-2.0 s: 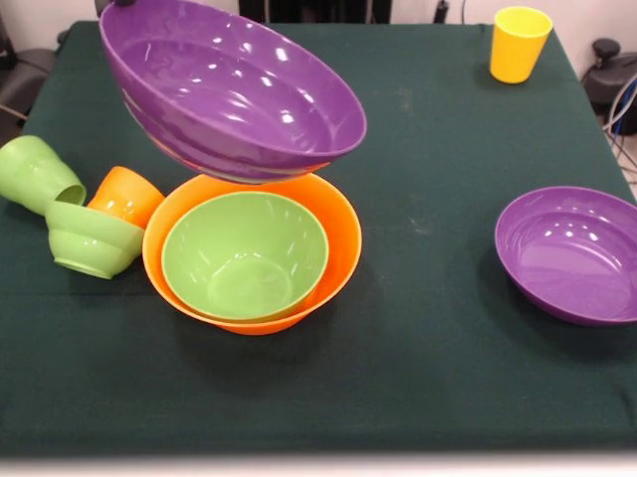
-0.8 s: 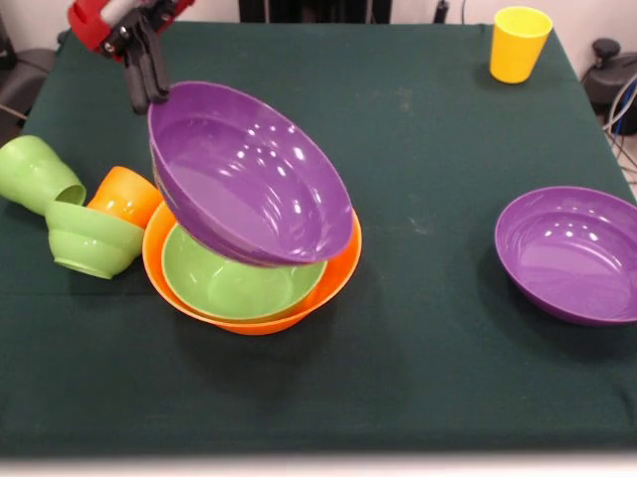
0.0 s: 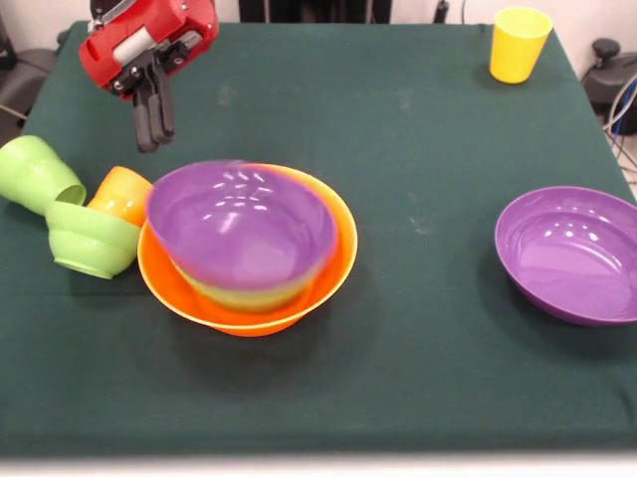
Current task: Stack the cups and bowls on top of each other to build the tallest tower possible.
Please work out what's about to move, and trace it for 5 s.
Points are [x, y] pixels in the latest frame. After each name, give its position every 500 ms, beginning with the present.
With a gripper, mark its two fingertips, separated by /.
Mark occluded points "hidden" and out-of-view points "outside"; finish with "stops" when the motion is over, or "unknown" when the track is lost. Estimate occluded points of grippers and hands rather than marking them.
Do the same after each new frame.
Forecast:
robot gripper: [147, 149]/[164, 140] [122, 154]/[140, 147] [86, 142]/[104, 135] outside outside outside outside outside outside outside outside

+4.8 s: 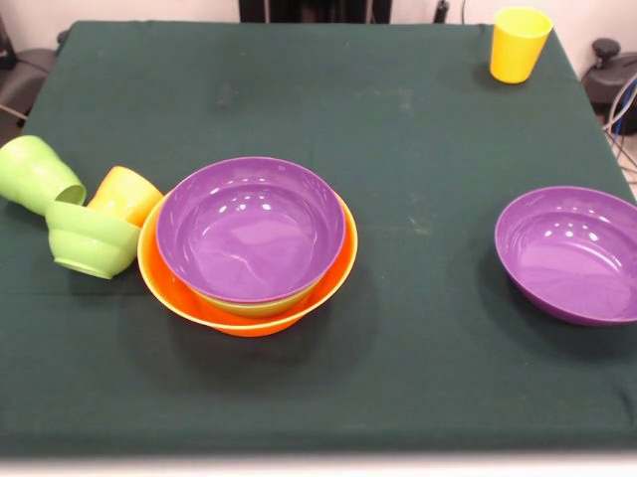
robot gripper: outside [196, 6]/[208, 9] [239, 31]/[250, 34] [244, 50]/[255, 53] [256, 61]/[267, 64] [277, 69]/[287, 71] [288, 49]/[299, 51] outside [363, 23]/[374, 25] [434, 26]/[450, 28] [455, 28]/[496, 32]

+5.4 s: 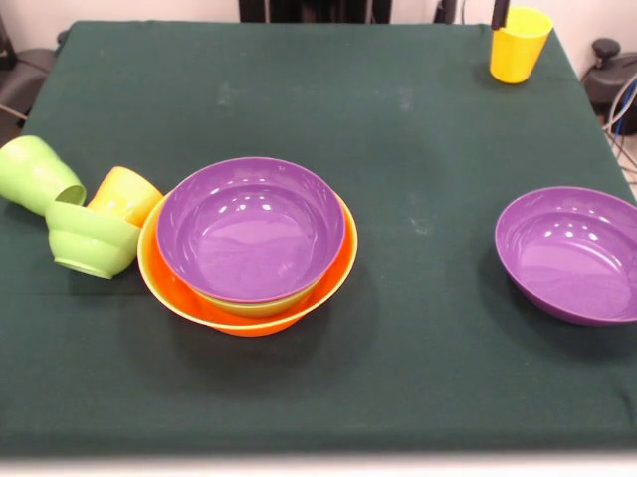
robot gripper: [448, 23]/[498, 28] outside outside [462, 7]/[516, 12] [463, 12]/[515, 17] [469, 20]/[519, 26] [470, 26]/[518, 32] [471, 11]/[518, 17] outside outside outside

